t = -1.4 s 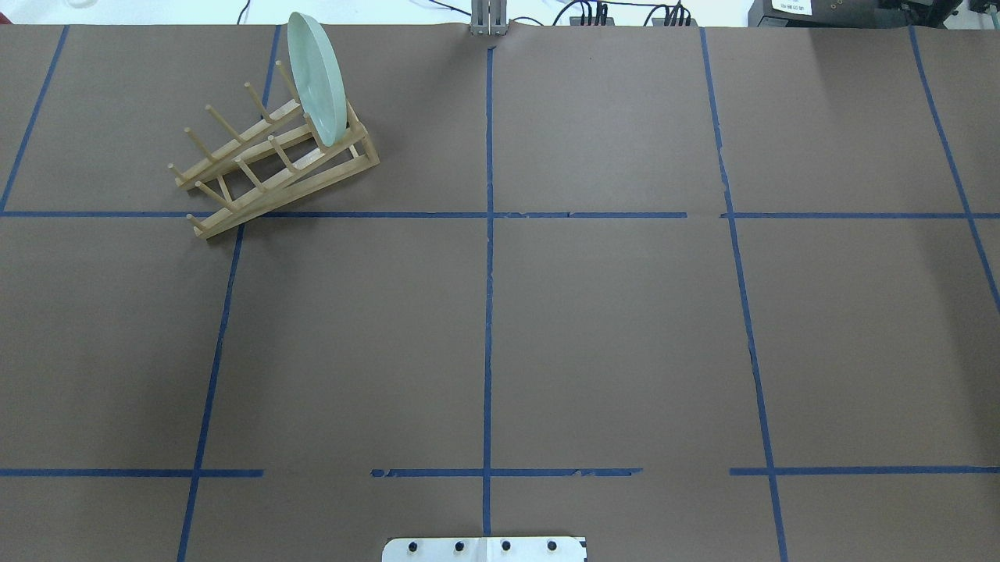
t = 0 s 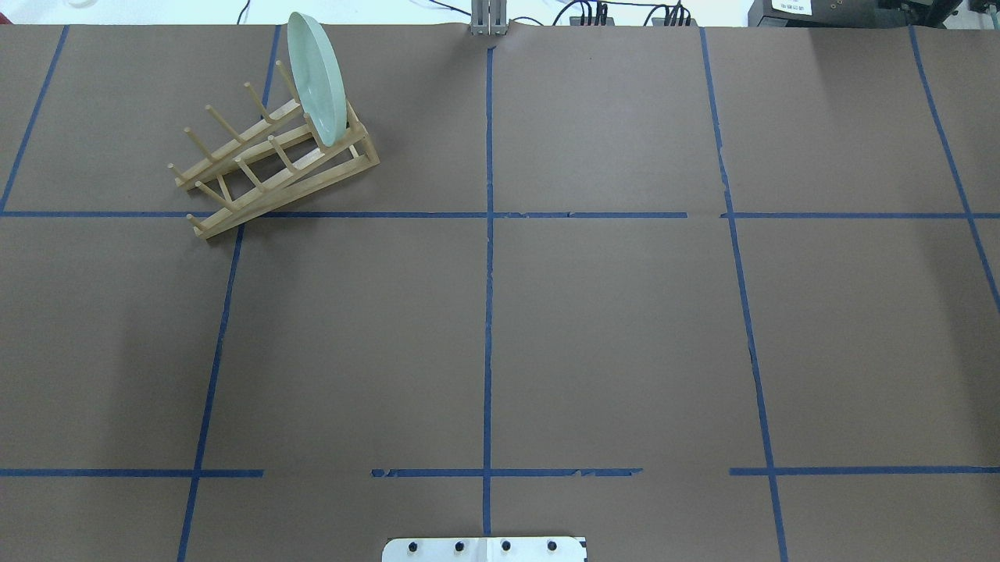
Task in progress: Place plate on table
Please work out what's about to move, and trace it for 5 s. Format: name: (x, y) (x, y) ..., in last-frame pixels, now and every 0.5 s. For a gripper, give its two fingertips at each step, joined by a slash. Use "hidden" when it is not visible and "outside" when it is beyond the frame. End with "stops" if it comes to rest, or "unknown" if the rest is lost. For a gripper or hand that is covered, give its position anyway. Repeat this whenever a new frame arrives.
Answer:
pale green plate: (317, 80) (317, 80) (317, 80) (317, 80) (317, 80) (317, 81) (312, 75) (303, 30) (344, 94) (350, 253) (350, 335)
wooden dish rack: (278, 162) (278, 162) (278, 162) (278, 162) (278, 162) (279, 165) (287, 184) stops
robot's left gripper: outside (8, 130)/(55, 100) (202, 89)/(241, 42) (269, 72)/(294, 16) (297, 76)/(322, 31) (317, 63)/(334, 32) (321, 31)/(322, 29) outside (358, 31)/(359, 29) (395, 198)/(396, 196) (404, 299)/(405, 298)

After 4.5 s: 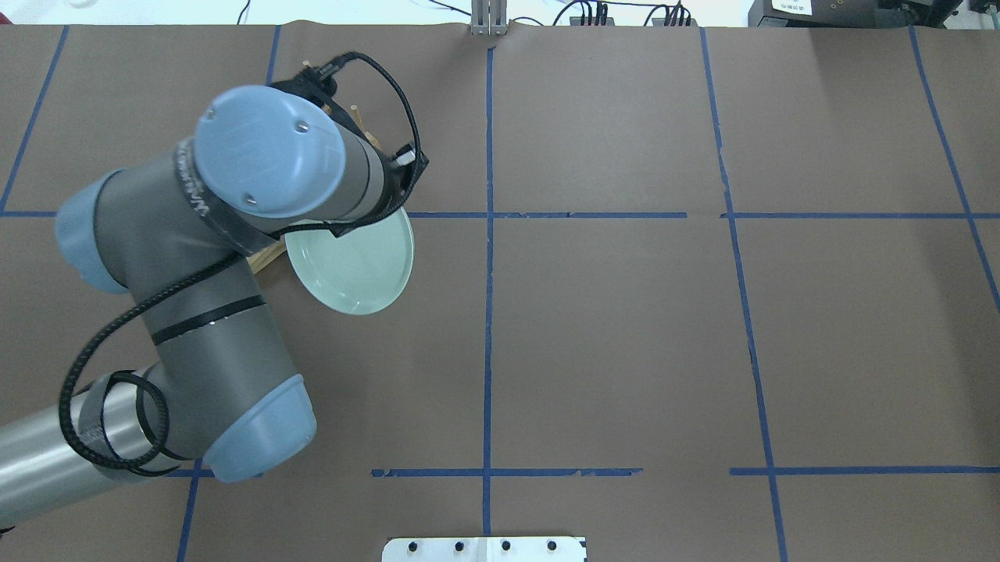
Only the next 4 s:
pale green plate: (350, 253) (350, 335) (361, 355) (362, 364) stops
robot's left gripper: (395, 198)/(396, 196) (404, 299)/(405, 298) (389, 311)/(420, 298) (245, 149)/(316, 138) outside outside outside outside outside

